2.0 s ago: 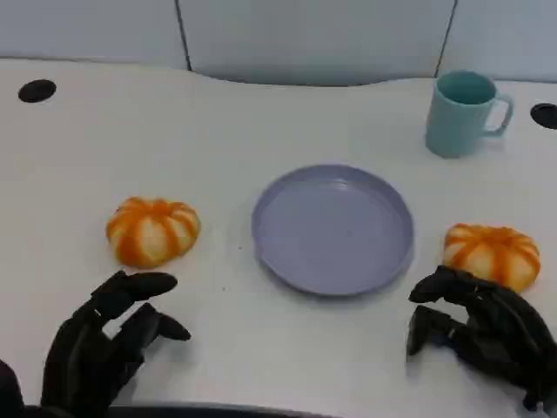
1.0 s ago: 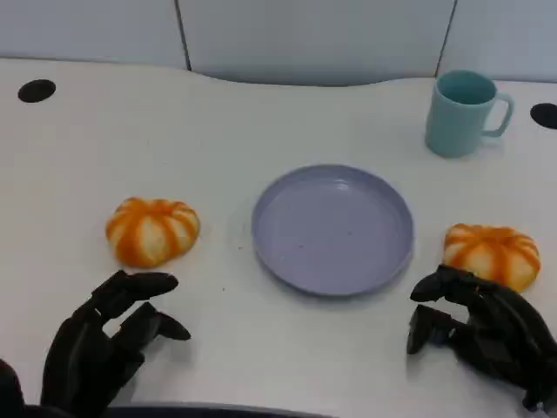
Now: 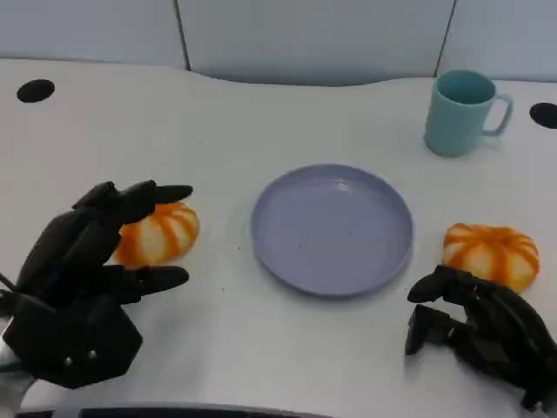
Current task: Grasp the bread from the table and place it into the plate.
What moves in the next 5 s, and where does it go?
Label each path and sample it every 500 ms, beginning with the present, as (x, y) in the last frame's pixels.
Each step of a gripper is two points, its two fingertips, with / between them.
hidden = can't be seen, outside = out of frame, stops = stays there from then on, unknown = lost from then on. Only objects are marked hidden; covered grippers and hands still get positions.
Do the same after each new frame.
orange striped bread roll: (152, 232) (152, 232) (152, 232) (152, 232) (150, 233) (147, 236) (145, 239) (144, 242) (146, 243) (160, 217) (192, 172)
left gripper: (186, 275)/(191, 190) (181, 272)/(187, 187) (176, 269)/(184, 184) (171, 266)/(181, 181) (177, 280)/(180, 206) (170, 279)/(175, 211) (164, 278)/(170, 216) (158, 278)/(165, 222) (156, 277)/(165, 224) (163, 252)/(173, 202) (186, 211)/(203, 158)
right gripper: (409, 353)/(410, 298) (409, 353)/(410, 298) (410, 354)/(410, 299) (410, 354)/(411, 300) (410, 355)/(412, 300) (411, 358)/(413, 303) (413, 362)/(415, 306) (414, 364)/(416, 309) (414, 365)/(417, 309) (413, 365)/(415, 309) (410, 363)/(411, 307)

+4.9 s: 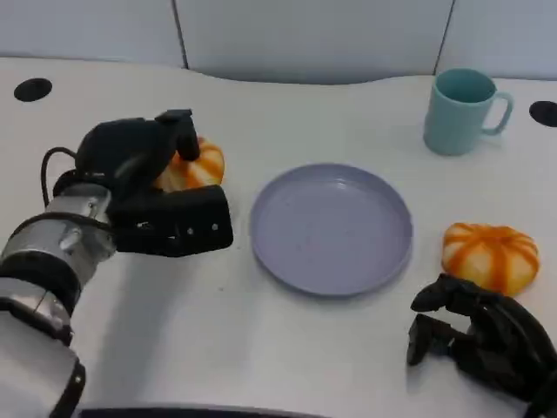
orange striped bread roll: (179, 171) (242, 177) (305, 183) (325, 199) (332, 216) (334, 231) (336, 247) stops
left gripper: (174, 210)/(191, 157) (233, 215)/(254, 164) (292, 220)/(318, 171) (308, 234)/(339, 186) (313, 246)/(349, 196) (316, 243)/(356, 173) (319, 240)/(362, 150) (306, 223)/(328, 134) (253, 240)/(262, 150) (203, 268)/(212, 190) (157, 298)/(166, 234)
right gripper: (411, 363)/(413, 307) (405, 362)/(407, 305) (400, 360)/(402, 302) (396, 360)/(399, 300) (393, 360)/(397, 300) (393, 360)/(396, 300) (393, 360)/(396, 300) (395, 358)/(398, 300) stops

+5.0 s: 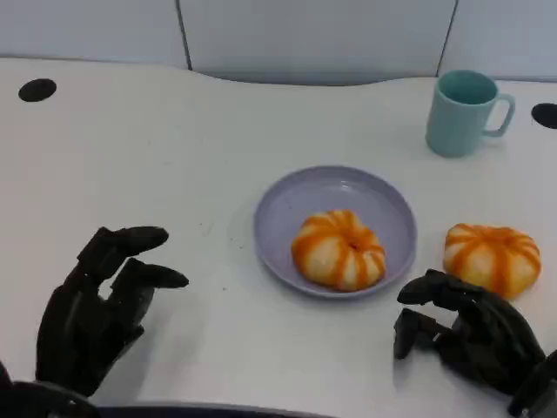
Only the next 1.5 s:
left gripper: (157, 298)/(166, 234) (155, 312)/(162, 253) (153, 326)/(158, 271) (151, 341)/(153, 289)

